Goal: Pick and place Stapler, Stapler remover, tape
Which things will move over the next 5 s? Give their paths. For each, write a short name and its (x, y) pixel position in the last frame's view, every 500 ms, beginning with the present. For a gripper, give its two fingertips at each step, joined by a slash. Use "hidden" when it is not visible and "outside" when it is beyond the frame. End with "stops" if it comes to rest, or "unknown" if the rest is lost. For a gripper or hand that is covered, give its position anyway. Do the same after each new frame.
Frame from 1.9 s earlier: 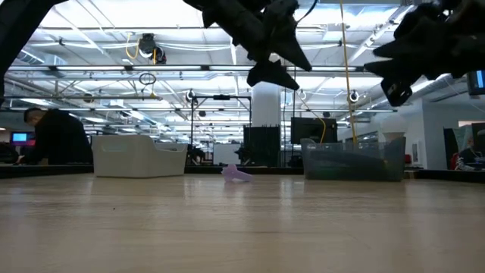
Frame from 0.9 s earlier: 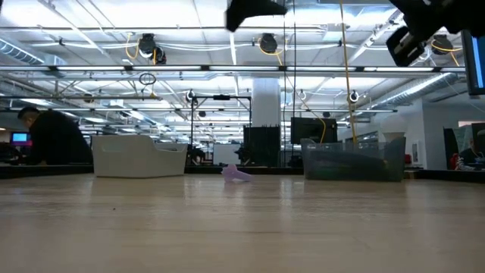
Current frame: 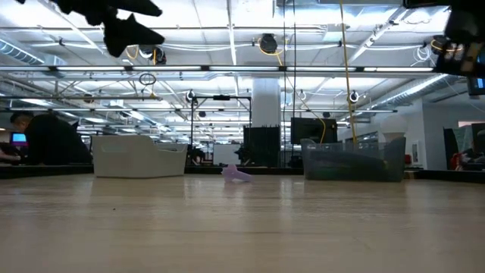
robot's left gripper: (167, 39)/(164, 13) (140, 61)/(133, 35) (139, 63)/(131, 38) (139, 63)/(131, 38) (138, 65)/(130, 40) (138, 65)/(130, 40) (138, 65)/(130, 40) (138, 65)/(130, 40) (138, 65)/(130, 40) (138, 65)/(130, 40) (143, 52)/(136, 24)
robot's right gripper: outside/(483, 46) outside outside outside outside outside outside outside outside outside (483, 79)/(483, 79)

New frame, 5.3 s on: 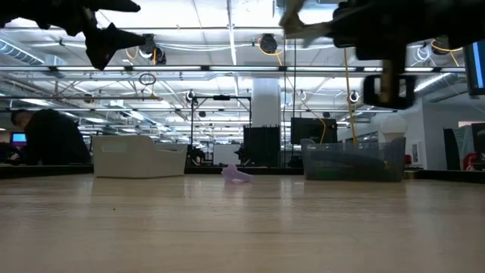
gray toy shark: (296, 20) (258, 33) (258, 21) (266, 8) (262, 8) (252, 32) (244, 52) (244, 54) (244, 56) (243, 58) (243, 61)
robot's left gripper: (147, 39)/(139, 8) (163, 33)/(160, 1) (204, 31)/outside (242, 14)/outside (242, 18)/outside (238, 43)/(242, 8) (233, 64)/(241, 33) (231, 68)/(240, 38) (240, 64)/(252, 36) (239, 76)/(253, 49) (243, 72)/(252, 55)
robot's right gripper: (328, 46)/(328, 46) (272, 54)/(272, 54) (267, 45)/(267, 45) (275, 18)/(275, 18) (269, 23)/(269, 23) (264, 60)/(264, 60) (257, 71)/(257, 71) (256, 71)/(256, 71) (255, 75)/(255, 75) stops

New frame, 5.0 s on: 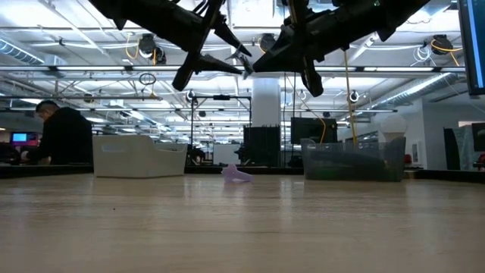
gray toy shark: (243, 61) (231, 79) (189, 109) (155, 119) hidden hidden hidden hidden hidden hidden hidden
robot's left gripper: (243, 72)/(252, 55) (246, 68)/(248, 64) (191, 126)/(194, 124) (152, 126)/(155, 126) (150, 150)/(153, 150) (152, 160)/(155, 160) (150, 160)/(155, 160) (158, 137)/(162, 136) (168, 76)/(170, 71) (165, 63)/(167, 56) (166, 70)/(168, 63)
robot's right gripper: (255, 76)/(255, 76) (254, 74)/(256, 77) (279, 85)/(281, 97) (276, 67)/(277, 77) (273, 62)/(273, 72) (271, 59)/(271, 69) (270, 61)/(270, 70) (270, 60)/(270, 70) (266, 72)/(265, 77) (258, 118)/(260, 123) (233, 141)/(236, 144)

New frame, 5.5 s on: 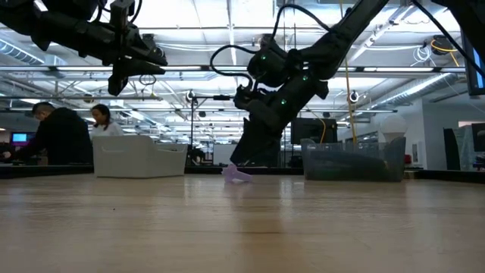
small purple plastic toy: (236, 174) (236, 174) (236, 174) (235, 172) (228, 120) (221, 54) (219, 32) (218, 29) stops
robot's left gripper: (166, 70)/(168, 64) (166, 71)/(168, 64) (166, 71)/(167, 64) (166, 71)/(167, 65) (166, 70)/(167, 63) (177, 46)/(177, 32) (198, 30)/(197, 14) (203, 23)/(203, 9) (216, 29)/(217, 15) (216, 23)/(218, 8) (216, 19)/(217, 15)
robot's right gripper: (233, 167)/(235, 168) (229, 168)/(233, 171) (230, 174)/(233, 175) (232, 174)/(232, 174) (224, 128)/(224, 128) (224, 54)/(224, 55) (222, 41)/(222, 41) (221, 39)/(221, 39) stops

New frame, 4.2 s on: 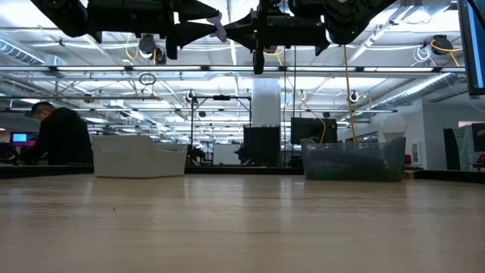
small purple plastic toy: (217, 26) (218, 26) (218, 28) (215, 36) (213, 44) (171, 95) (155, 140) hidden hidden hidden hidden
robot's left gripper: (217, 26)/(219, 12) (216, 24)/(218, 9) (216, 19)/(217, 18) (216, 20)/(216, 19) (212, 32)/(212, 32) (175, 84)/(175, 84) (161, 128)/(162, 128) (156, 144)/(156, 143) (152, 161)/(153, 161) (152, 162)/(155, 162) (164, 146)/(166, 146)
robot's right gripper: (220, 36)/(220, 36) (220, 37)/(220, 37) (221, 37)/(221, 37) (220, 35)/(221, 39) (223, 37)/(224, 49) (226, 41)/(227, 54) (226, 49)/(228, 60) stops

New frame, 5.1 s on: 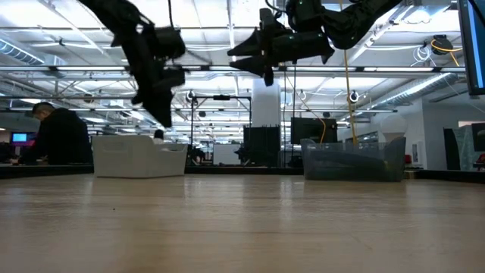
robot's left gripper: (167, 132)/(170, 132) (155, 87)/(157, 85) (145, 45)/(145, 39) (117, 36)/(115, 29) (101, 17)/(98, 9) (102, 42)/(99, 35) (117, 71)/(113, 65) stops
robot's right gripper: (229, 58)/(231, 68) (236, 61)/(238, 71) (264, 51)/(265, 60) (329, 58)/(327, 69) (362, 53)/(358, 65) (369, 66)/(367, 77) (370, 75)/(368, 85) (367, 100)/(364, 110) stops

